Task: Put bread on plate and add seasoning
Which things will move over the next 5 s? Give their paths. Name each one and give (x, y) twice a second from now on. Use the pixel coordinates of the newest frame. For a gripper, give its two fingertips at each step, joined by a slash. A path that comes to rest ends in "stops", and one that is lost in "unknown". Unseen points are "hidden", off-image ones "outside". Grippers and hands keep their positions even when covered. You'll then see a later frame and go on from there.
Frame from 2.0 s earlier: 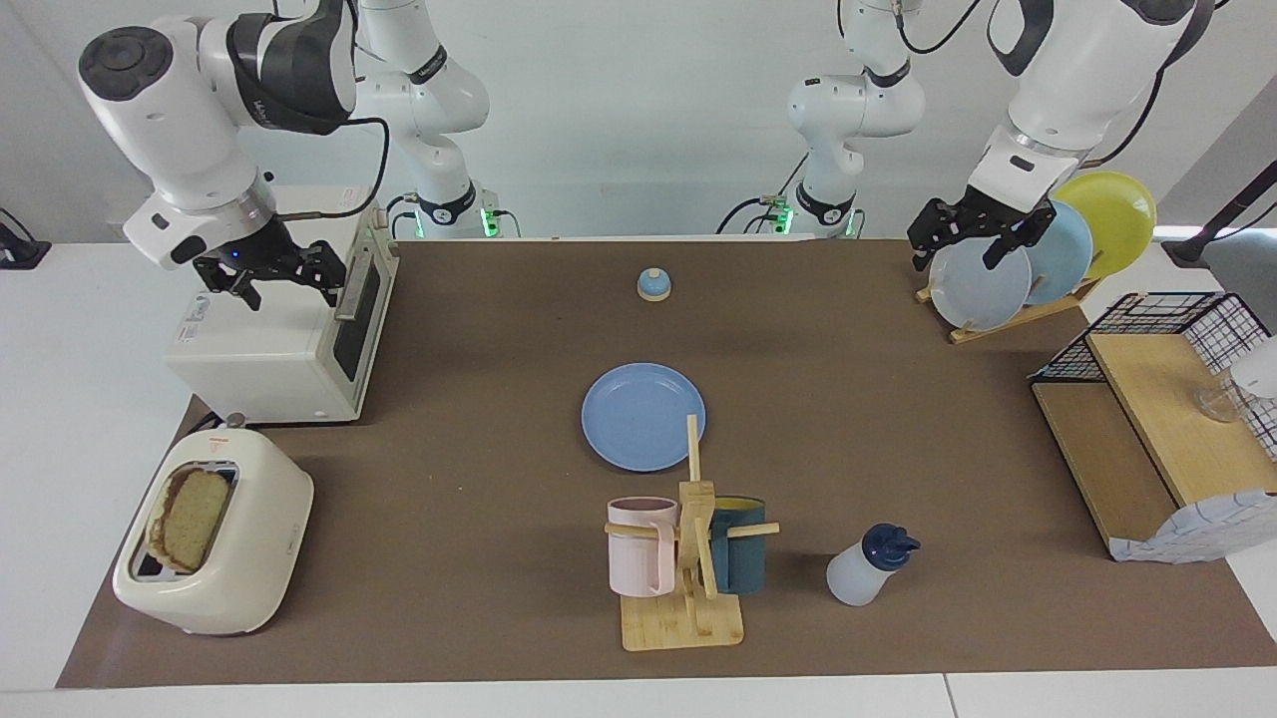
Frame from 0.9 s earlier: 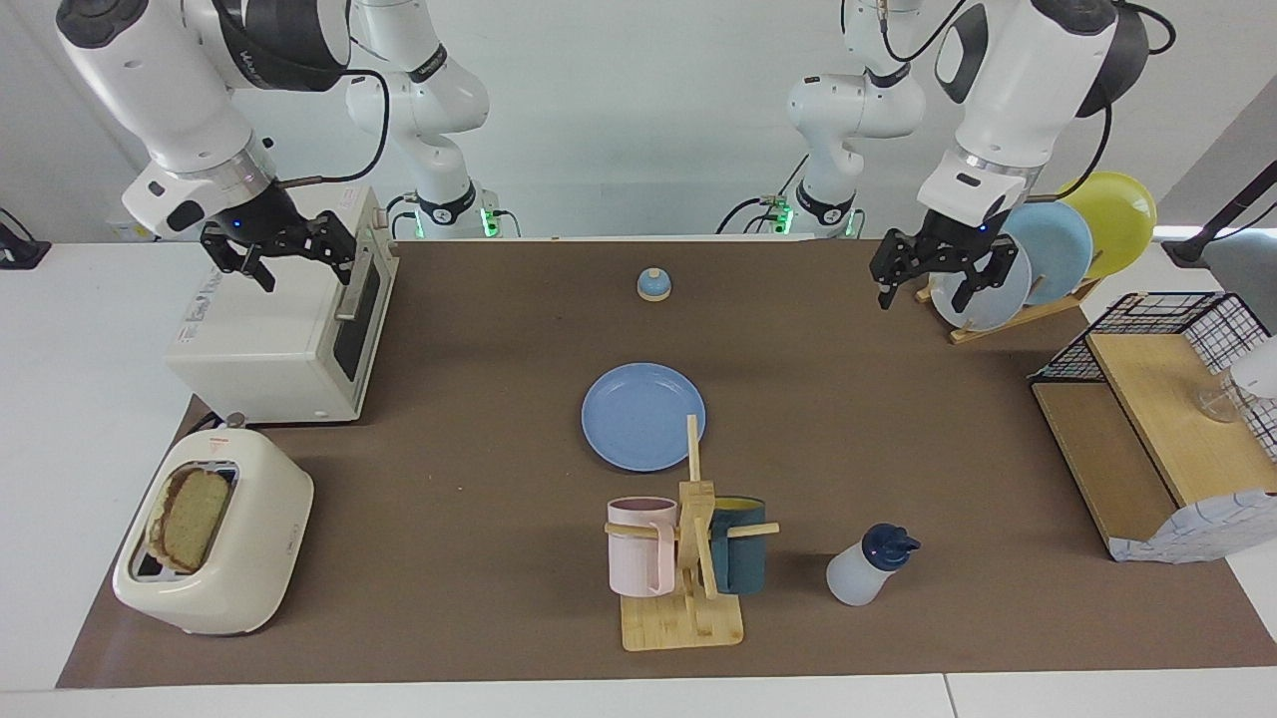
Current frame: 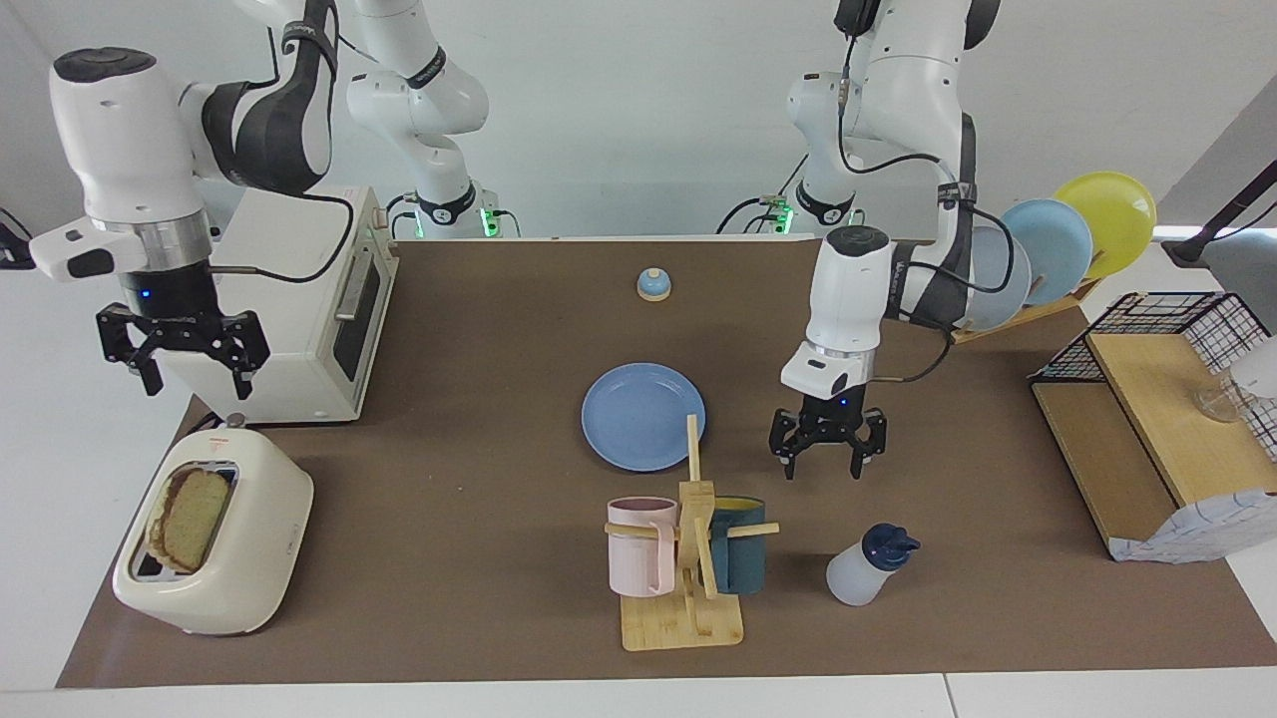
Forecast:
slice of bread: (190, 521) (190, 521) (190, 521) (190, 521) (200, 499) (279, 442) (423, 413) (588, 399) (647, 409) (645, 407) (632, 406)
seasoning bottle with blue cap: (866, 566) (866, 566) (866, 566) (866, 566) (866, 566) (866, 566) (867, 567) (875, 570) (900, 575) (920, 570) (914, 524)
robot's left gripper: (794, 478)/(855, 477) (807, 523)/(867, 518) (815, 548)/(875, 540) (824, 556)/(884, 546) (835, 569)/(895, 559) (833, 579)/(891, 568) (835, 580)/(894, 569) (851, 586)/(886, 579) (892, 597)/(921, 589) (897, 586)/(929, 581) (899, 542)/(932, 543)
robot's right gripper: (155, 393)/(239, 398) (100, 451)/(180, 459) (140, 487)/(191, 491) (162, 498)/(196, 501) (154, 482)/(162, 481) (265, 417)/(272, 415) (410, 387)/(417, 384) (588, 375)/(593, 374) (647, 388)/(651, 387) (633, 391)/(638, 389) (599, 393)/(603, 392)

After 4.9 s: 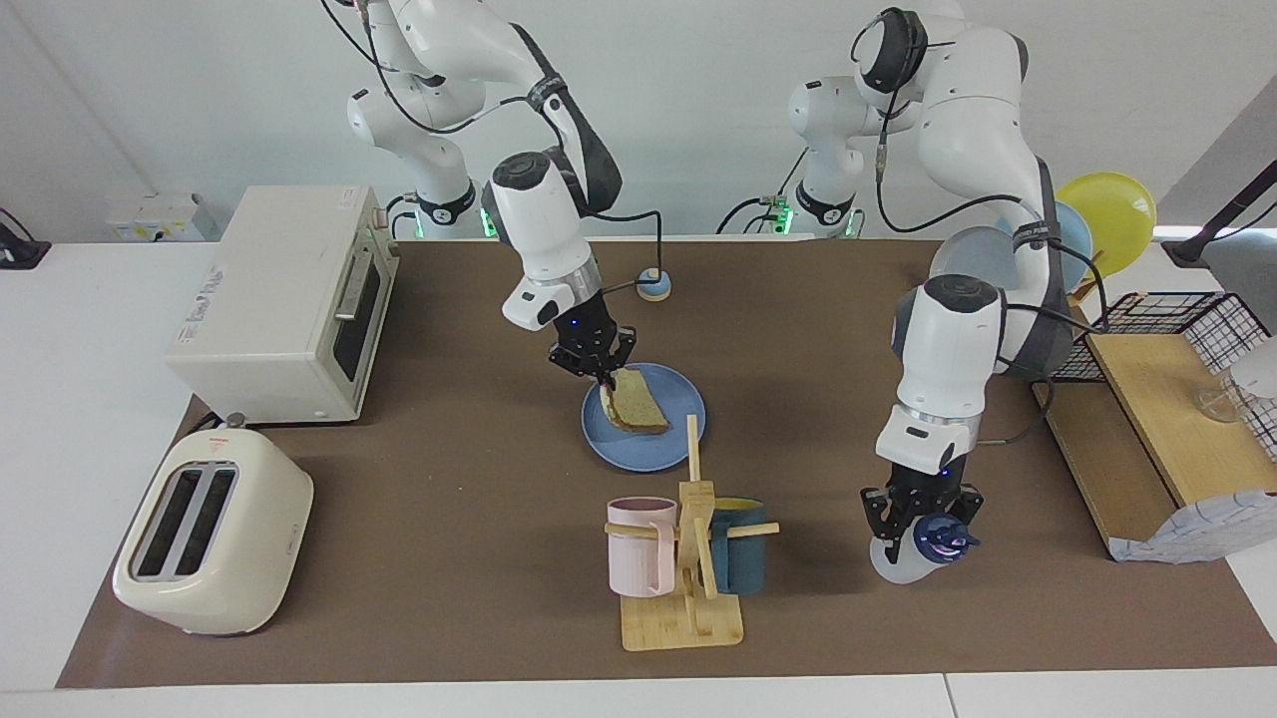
seasoning bottle with blue cap: (920, 550) (898, 443) (866, 335) (812, 285) (791, 276) stops
robot's left gripper: (898, 559)/(931, 557) (887, 457)/(923, 467) (857, 330)/(880, 352) (812, 280)/(822, 305) (793, 276)/(802, 301) (780, 278)/(790, 302) stops
robot's right gripper: (607, 390)/(611, 390) (581, 395)/(608, 390) (565, 389)/(622, 378) (601, 322)/(658, 307) (623, 227)/(681, 206) (688, 228)/(728, 213) (710, 237)/(743, 226) (725, 239)/(746, 232) (733, 241)/(747, 236) stops

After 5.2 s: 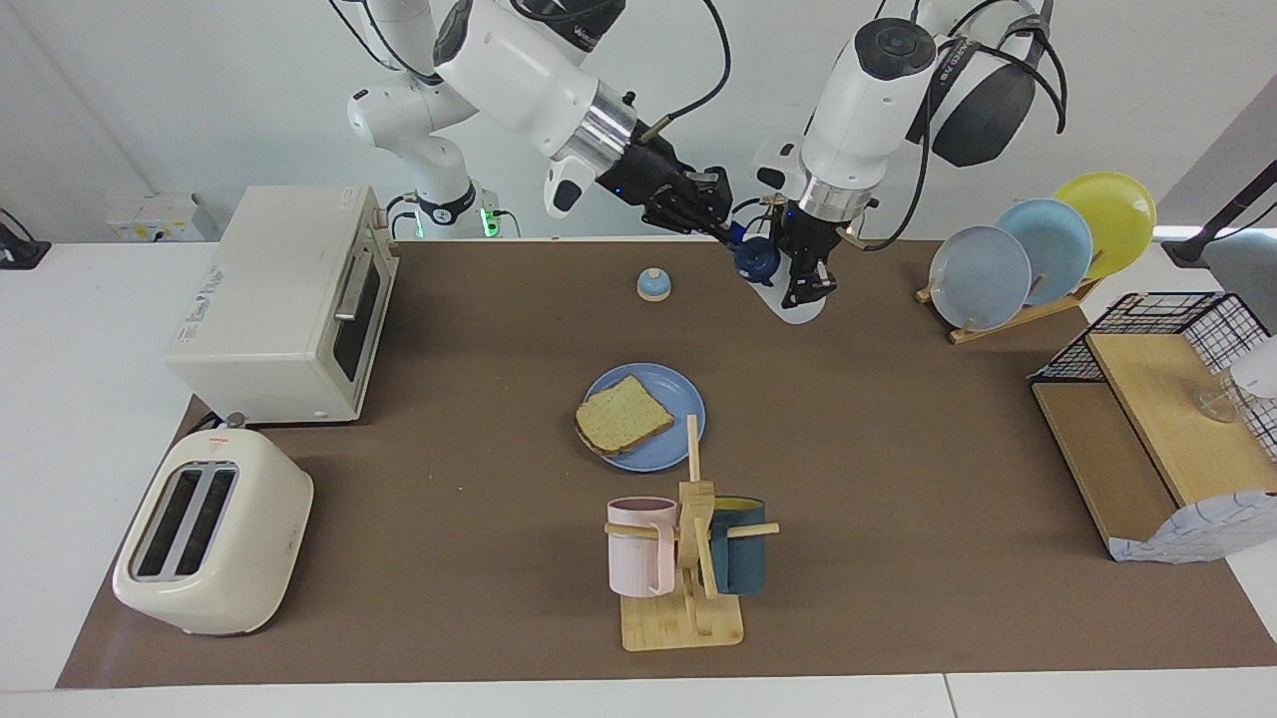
seasoning bottle with blue cap: (782, 281) (777, 278) (778, 282) (767, 292) (747, 323) (732, 347) (736, 381) (757, 392) (768, 395) (755, 432) (727, 419)
robot's left gripper: (778, 282)/(790, 306) (773, 279)/(784, 303) (773, 281)/(785, 306) (766, 288)/(777, 311) (750, 321)/(758, 342) (739, 344)/(745, 365) (742, 378)/(748, 398) (773, 391)/(779, 409) (783, 394)/(788, 411) (777, 431)/(779, 448) (750, 421)/(746, 436)
robot's right gripper: (734, 241)/(740, 240) (718, 252)/(725, 249) (607, 297)/(659, 287) (353, 304)/(422, 302) (290, 302)/(364, 298) (286, 285)/(359, 283) (280, 286)/(353, 285) (279, 287)/(351, 286) (263, 286)/(334, 287) stops

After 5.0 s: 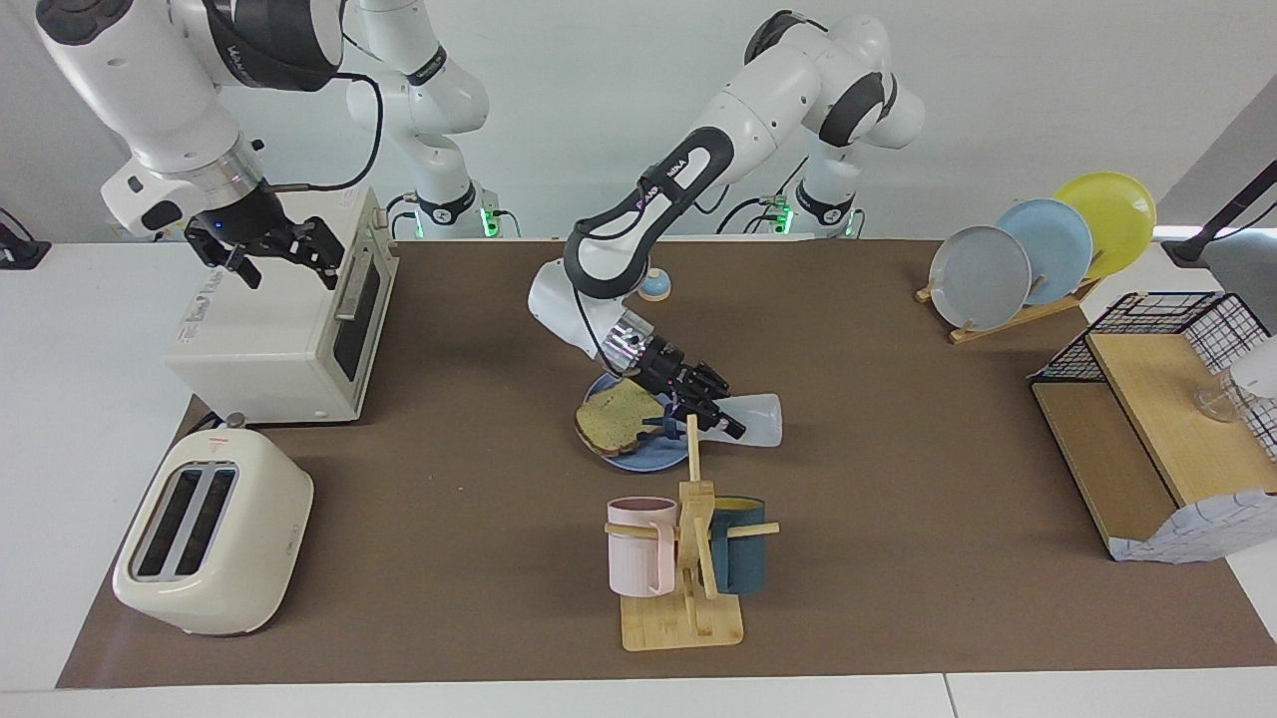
seasoning bottle with blue cap: (726, 419) (749, 427) (751, 427) (743, 425) (722, 419) (755, 388) (831, 389) (864, 438) (871, 503) (872, 531) (874, 552)
robot's left gripper: (749, 421)/(745, 435) (770, 427)/(766, 441) (742, 415)/(736, 428) (762, 423)/(757, 437) (750, 422)/(745, 436) (776, 381)/(779, 394) (839, 379)/(863, 392) (853, 450)/(890, 459) (852, 517)/(887, 523) (856, 551)/(889, 557) (856, 563)/(888, 569)

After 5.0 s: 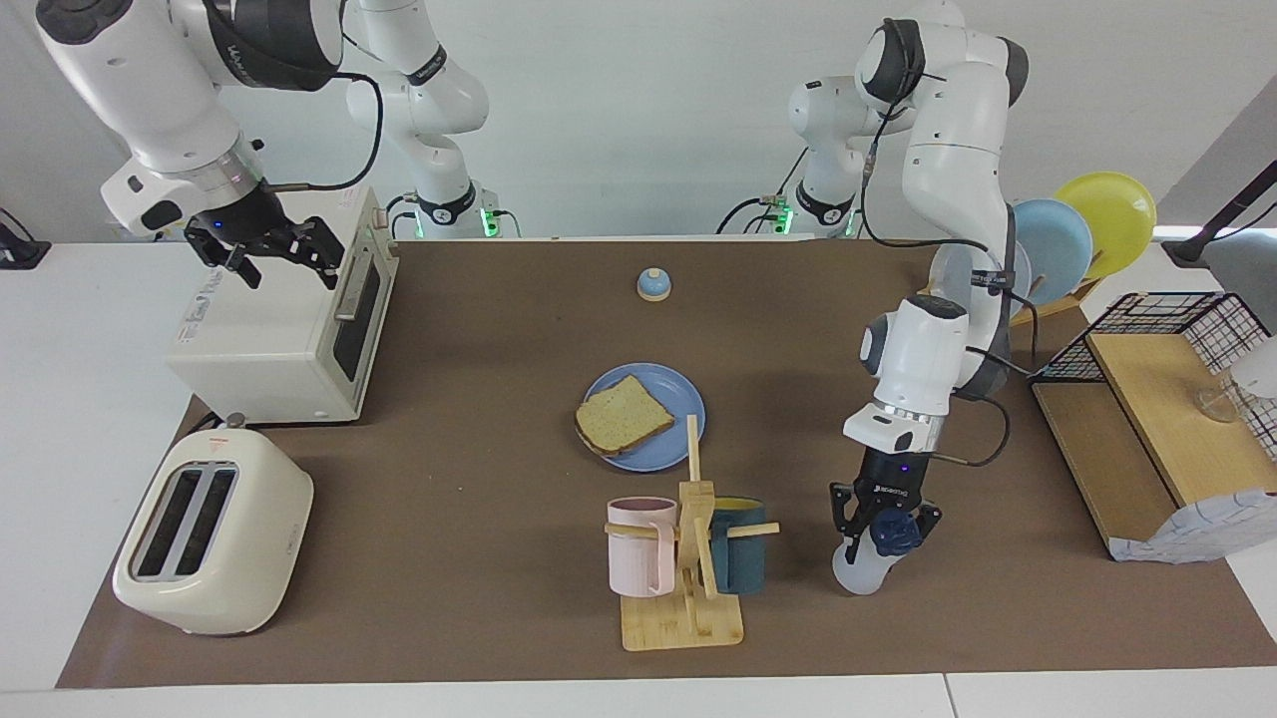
robot's left gripper: (856, 563)/(888, 570) (861, 566)/(889, 571) (851, 563)/(894, 571) (848, 556)/(912, 567) (861, 517)/(924, 527) (781, 430)/(845, 442) (803, 392)/(872, 399) (906, 329)/(981, 334) (918, 305)/(993, 309) (930, 256)/(1002, 255) (920, 258)/(985, 259)

